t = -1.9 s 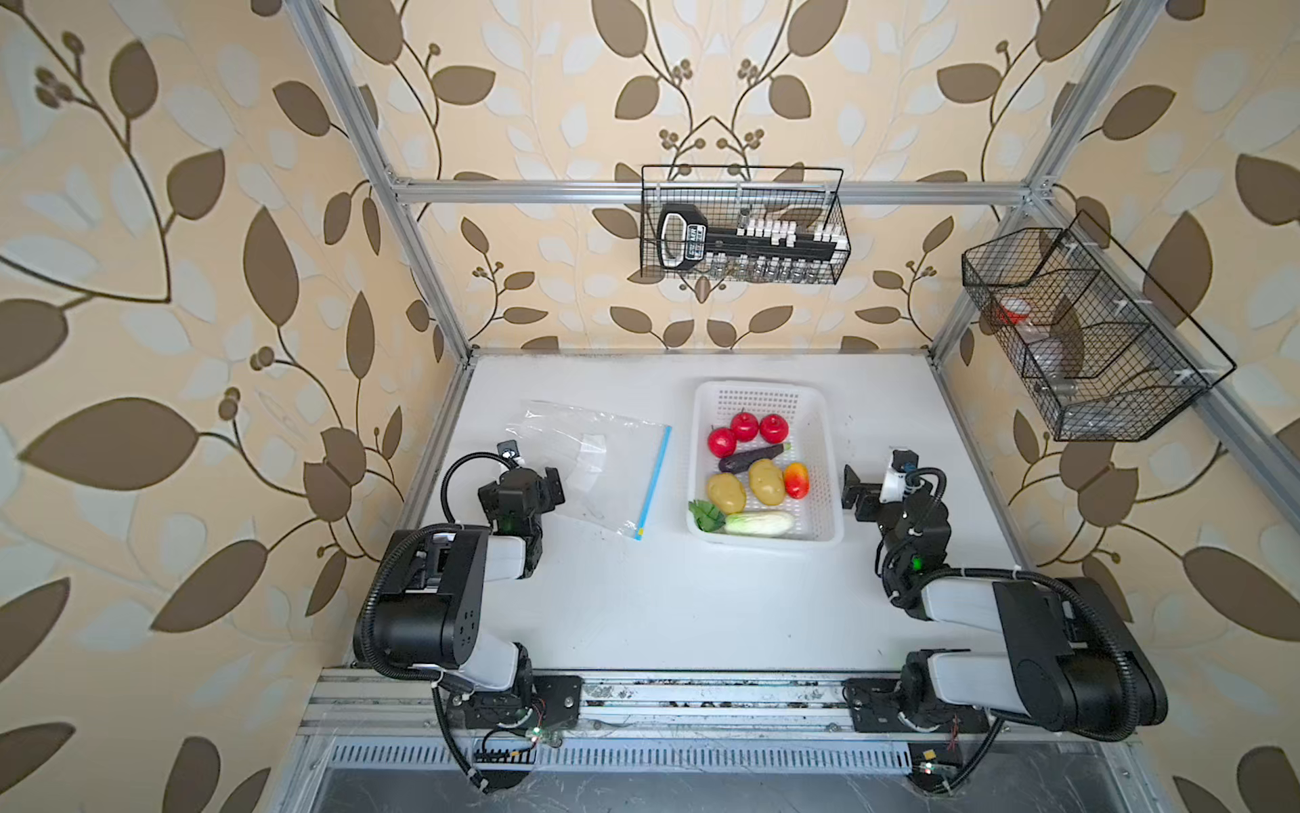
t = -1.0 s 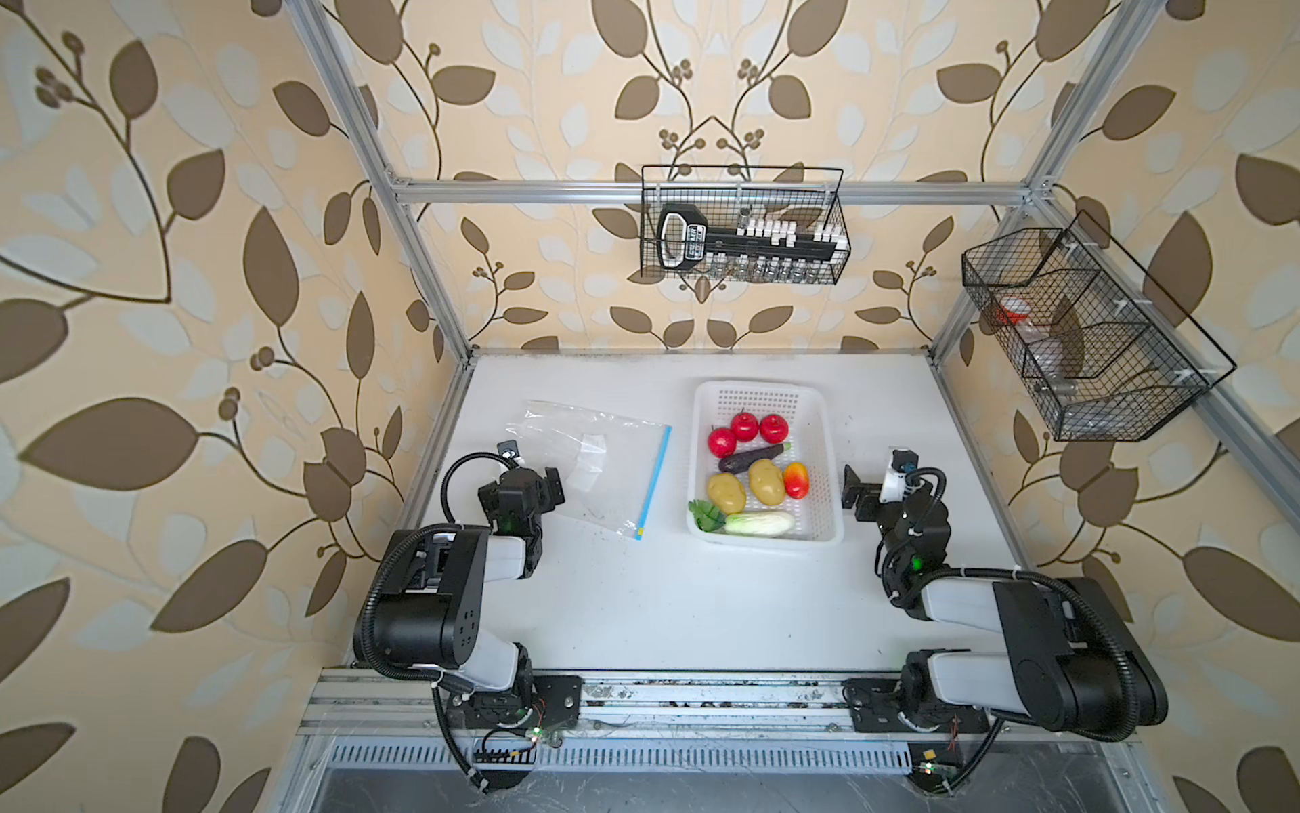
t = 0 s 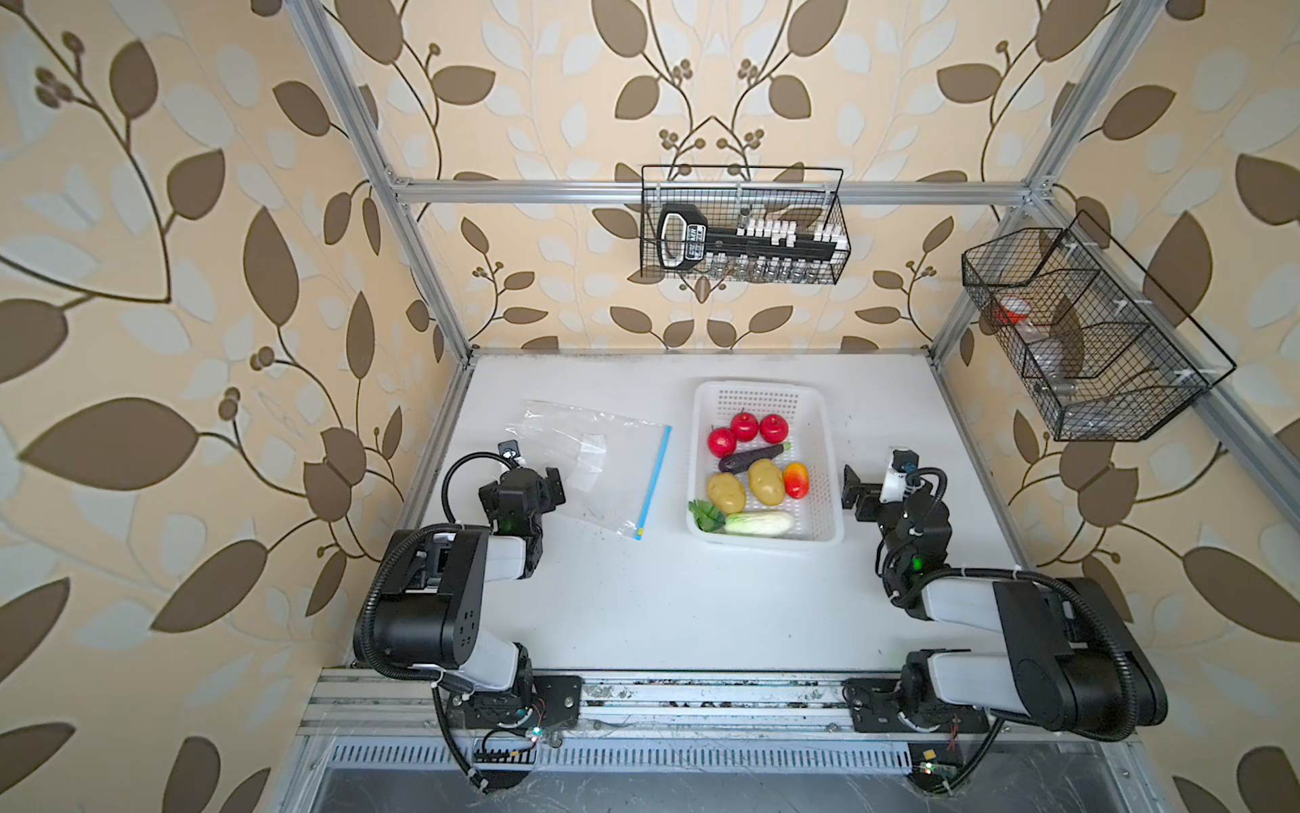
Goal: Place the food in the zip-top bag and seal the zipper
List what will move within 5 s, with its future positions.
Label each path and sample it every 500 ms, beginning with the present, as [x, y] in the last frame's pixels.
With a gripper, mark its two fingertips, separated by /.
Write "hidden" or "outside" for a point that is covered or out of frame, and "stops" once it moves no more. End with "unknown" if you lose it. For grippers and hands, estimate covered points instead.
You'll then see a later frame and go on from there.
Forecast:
robot's left gripper: [499, 480]/[547, 470] [504, 478]/[552, 469] [503, 455]/[552, 449] [525, 412]/[576, 415] [556, 426]/[606, 436] [591, 440]/[637, 457] [583, 454]/[629, 471] [615, 458]/[657, 479] [619, 467]/[660, 487] [624, 466]/[664, 485] [630, 470]/[658, 484]
robot's right gripper: [847, 468]/[899, 470] [843, 469]/[896, 469] [853, 459]/[909, 463] [858, 431]/[916, 442] [840, 470]/[896, 475] [834, 477]/[890, 481] [824, 465]/[877, 468] stops

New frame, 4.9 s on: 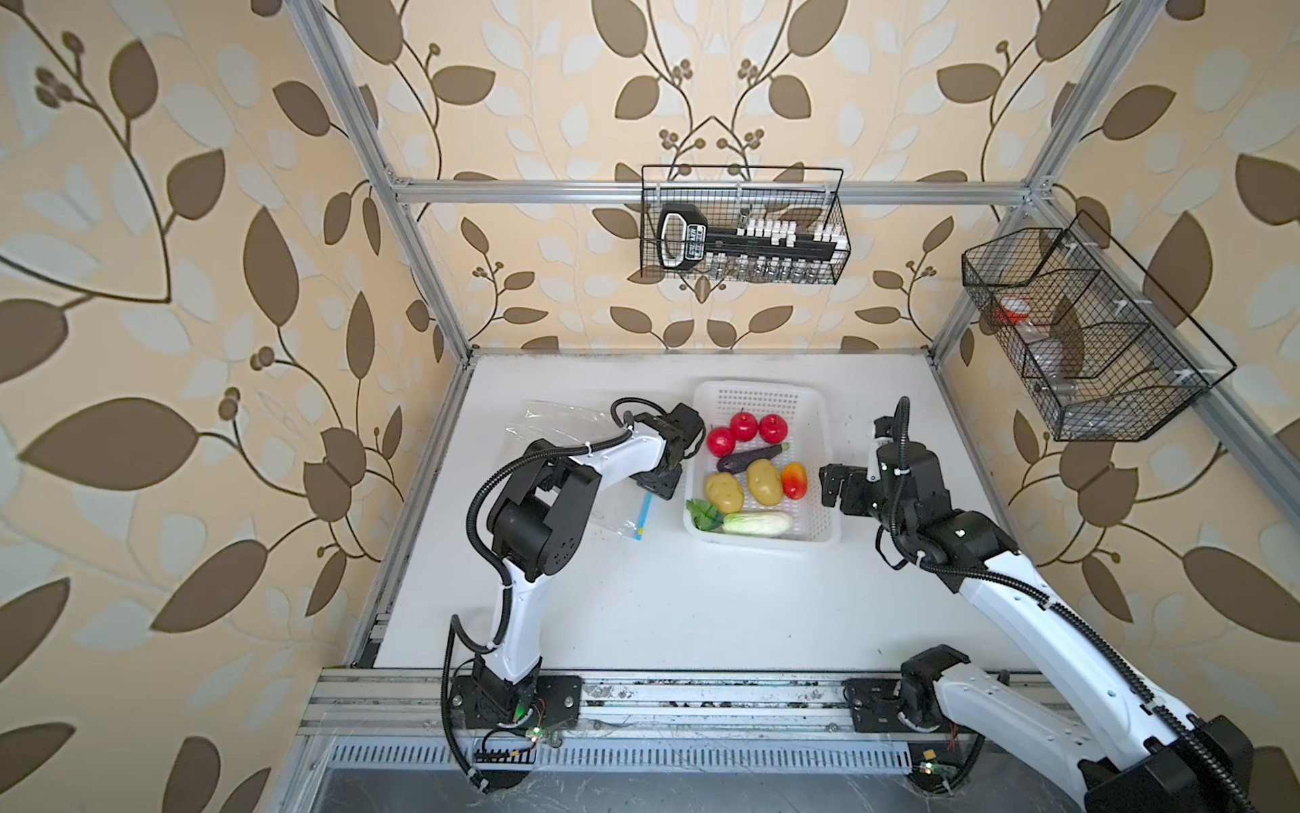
clear zip-top bag with blue zipper: [583, 467] [579, 466] [574, 465] [562, 462] [548, 454] [547, 443] [549, 436] [553, 431] [560, 435] [558, 443] [553, 446]
robot's left gripper: [628, 469]/[660, 484] [634, 475]/[653, 484] [638, 480]/[646, 484] [638, 483]/[638, 483] [614, 457]/[614, 457] [620, 447]/[621, 447] [606, 430]/[606, 430] [610, 421]/[610, 421] [613, 432]/[613, 432] [607, 445]/[607, 445] [601, 443]/[601, 443]
robot's right gripper: [821, 472]/[876, 477] [821, 472]/[876, 477] [821, 471]/[876, 477] [821, 471]/[876, 477] [799, 477]/[852, 480] [763, 473]/[815, 473] [758, 471]/[810, 472] [749, 460]/[801, 462] [735, 443]/[787, 441] [729, 442]/[777, 436] [721, 446]/[763, 441]

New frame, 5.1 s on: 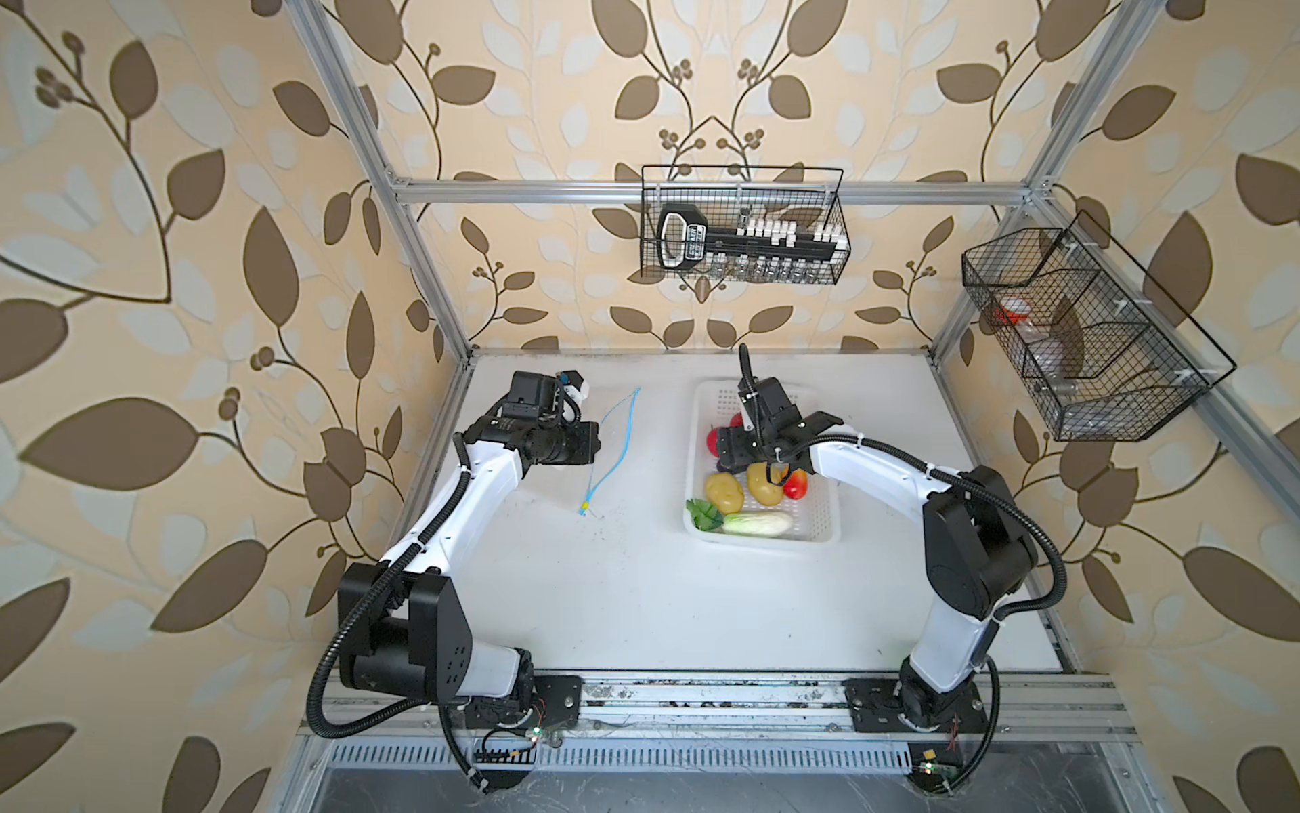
round red fruit: [721, 441] [721, 441] [721, 441] hidden hidden [731, 427] [731, 426] [731, 426] [723, 429] [710, 433] [689, 433]
robot's right gripper: [718, 447]/[760, 442] [712, 436]/[752, 432] [708, 435]/[744, 432] [707, 446]/[736, 443] [708, 442]/[739, 440] [716, 434]/[738, 435] [720, 423]/[744, 424] [719, 430]/[742, 432] [715, 431]/[737, 433] [698, 439]/[721, 439] [675, 446]/[697, 442]

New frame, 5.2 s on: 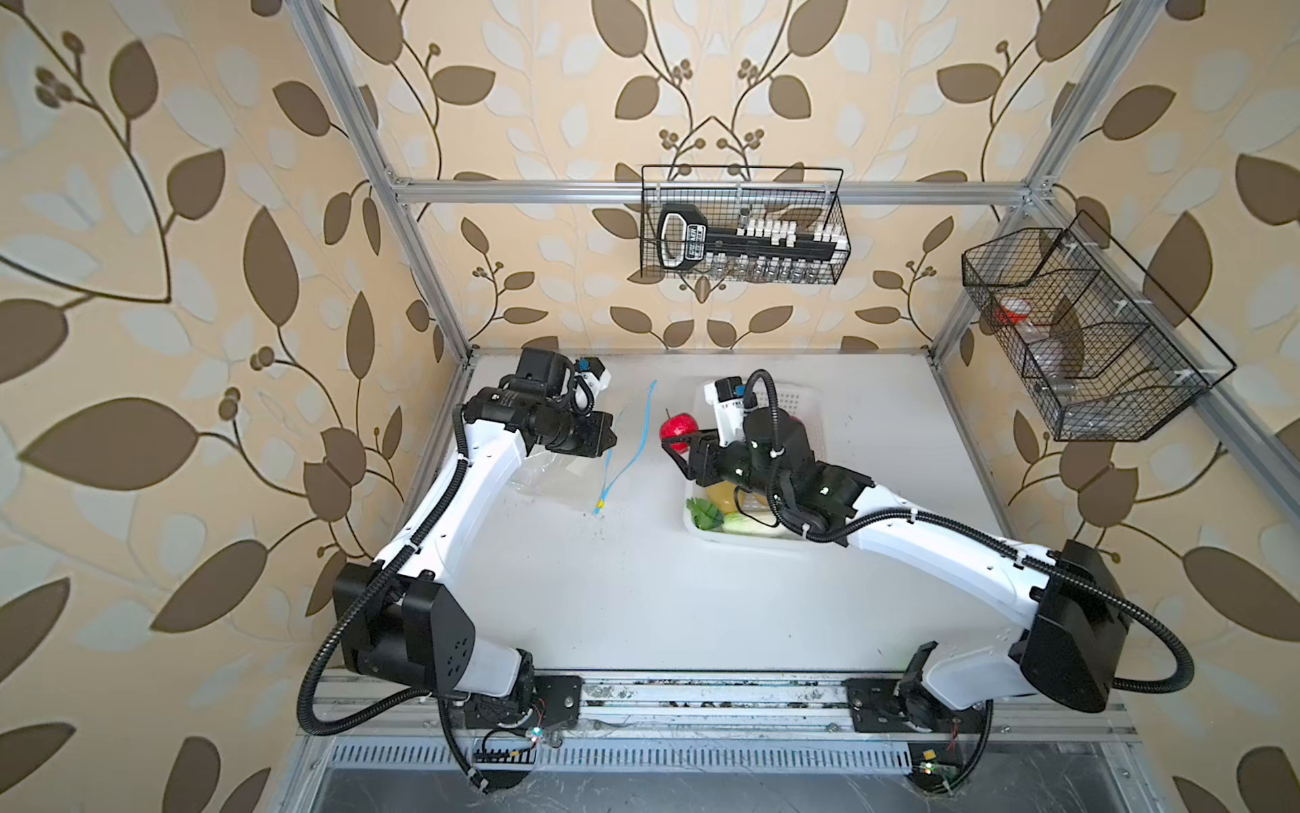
clear zip-top bag with blue zipper: [575, 445] [575, 445] [575, 445] [576, 444] [580, 440] [583, 440] [583, 441] [578, 437] [580, 428] [594, 406] [596, 396]
round red fruit: [678, 431] [662, 434] [646, 437] [637, 438] [640, 440] [637, 441] [628, 422] [621, 437] [617, 437] [615, 413] [612, 397]
robot's left gripper: [617, 438]/[618, 438] [619, 440]/[619, 440] [618, 437]/[619, 437] [618, 437]/[618, 437] [620, 433]/[620, 433] [617, 419]/[617, 419] [619, 419]/[619, 419] [620, 419]/[620, 419] [616, 420]/[616, 420] [600, 385]/[600, 385] [594, 369]/[594, 369]
robot's right gripper: [664, 442]/[686, 438] [638, 451]/[660, 446] [622, 446]/[645, 442] [621, 446]/[644, 443] [628, 444]/[649, 443] [629, 455]/[652, 454] [611, 431]/[634, 428] [601, 441]/[638, 435] [625, 433]/[665, 427] [674, 424]/[719, 419] [710, 446]/[756, 446]

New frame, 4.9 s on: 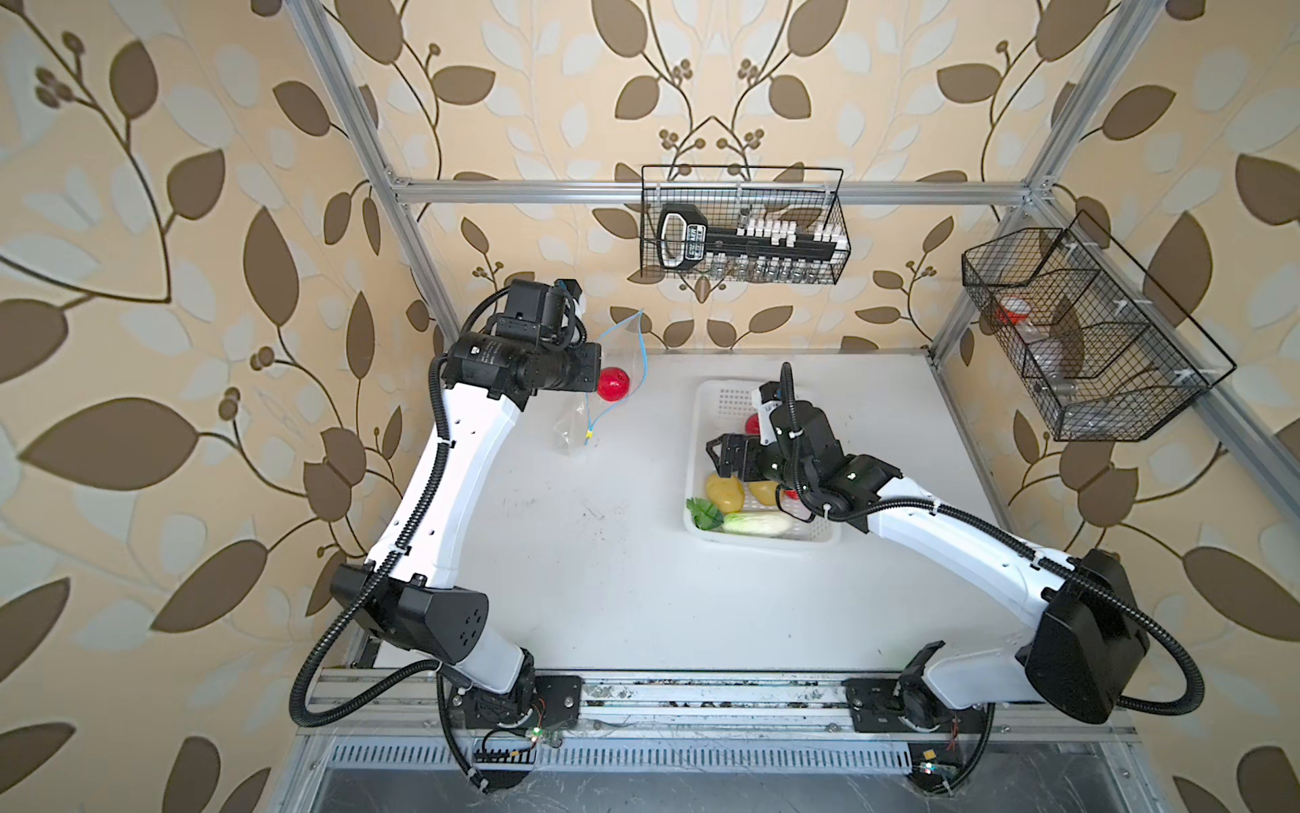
clear zip-top bag with blue zipper: [597, 386] [591, 432] [597, 420] [598, 434] [600, 442] [596, 449] [587, 447] [581, 445] [579, 447] [574, 448] [564, 449]
round red fruit: [611, 384] [614, 442] [619, 422] [624, 442] [624, 449] [618, 457] [608, 454] [603, 452] [602, 455] [598, 455] [587, 455]
robot's left gripper: [592, 365]/[592, 365] [605, 423]/[605, 423] [609, 397]/[609, 397] [615, 415]/[615, 415] [626, 430]/[626, 430] [620, 445]/[620, 445] [608, 444]/[608, 444] [605, 443]/[606, 443] [605, 445]/[605, 445] [599, 443]/[599, 443] [585, 443]/[585, 443]
robot's right gripper: [708, 447]/[755, 447] [721, 443]/[768, 445] [739, 442]/[787, 446] [740, 442]/[787, 445] [733, 425]/[777, 430] [735, 426]/[776, 431] [735, 421]/[774, 425] [734, 417]/[771, 421] [732, 422]/[764, 425] [731, 421]/[757, 423] [731, 413]/[756, 418]

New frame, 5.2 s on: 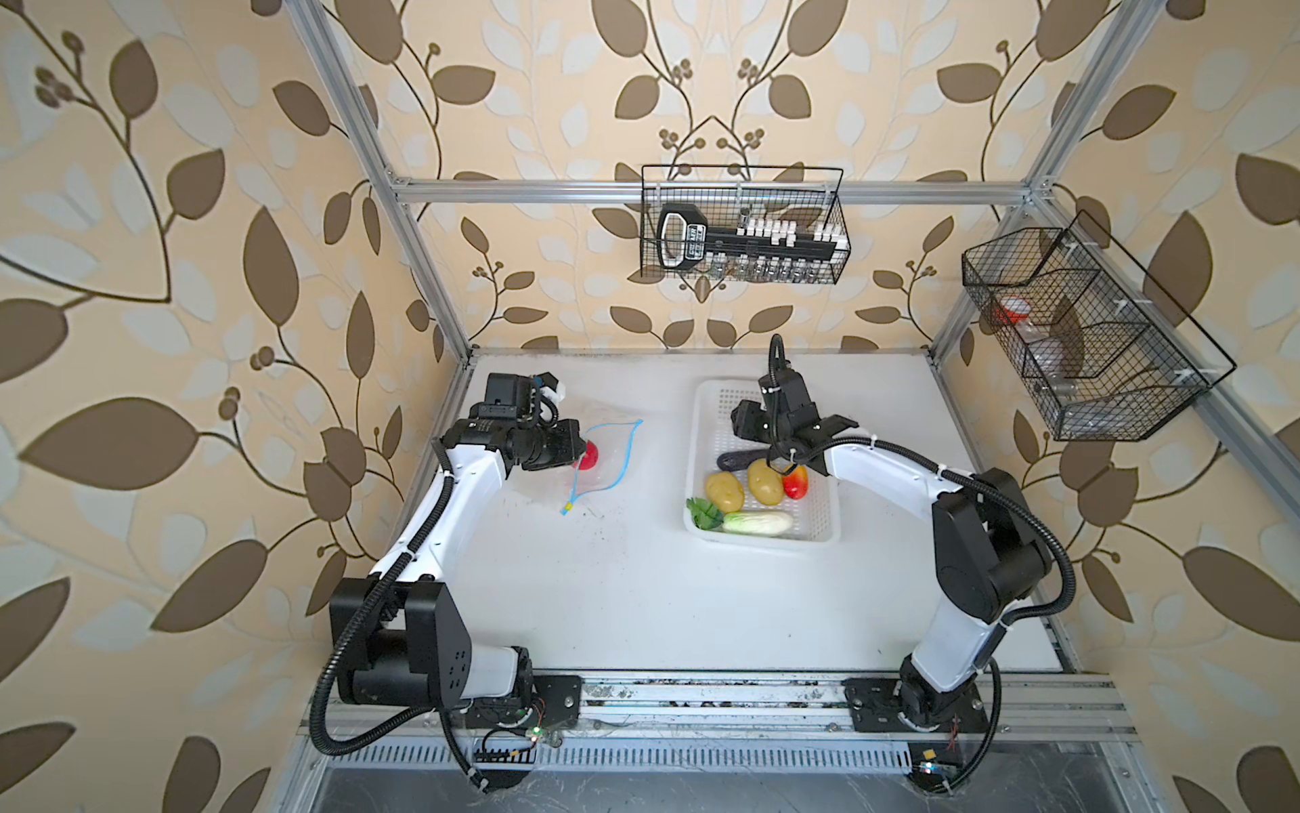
clear zip-top bag with blue zipper: [561, 449] [563, 437] [565, 439] [567, 439] [571, 441] [578, 441] [586, 441] [592, 438] [585, 438] [571, 441] [569, 445]
round red fruit: [583, 455] [587, 439] [590, 439] [595, 441] [597, 443] [606, 441] [616, 439] [624, 438] [601, 436] [563, 435] [546, 435]
round red fruit: [750, 423] [756, 434] [756, 441] [740, 441] [709, 443] [683, 441] [657, 439] [643, 436] [635, 435] [611, 438] [569, 445]
robot's left gripper: [586, 444]/[586, 444] [588, 422]/[588, 421] [593, 420]/[593, 420] [597, 421]/[597, 421] [600, 423]/[600, 423] [614, 429]/[615, 429] [617, 414]/[617, 414] [621, 412]/[622, 412] [621, 400]/[621, 400] stops
robot's right gripper: [734, 415]/[759, 420] [745, 428]/[768, 435] [743, 434]/[766, 443] [729, 432]/[750, 440] [697, 432]/[718, 438] [662, 431]/[683, 435] [642, 434]/[663, 437] [629, 420]/[651, 424] [617, 421]/[639, 423] stops

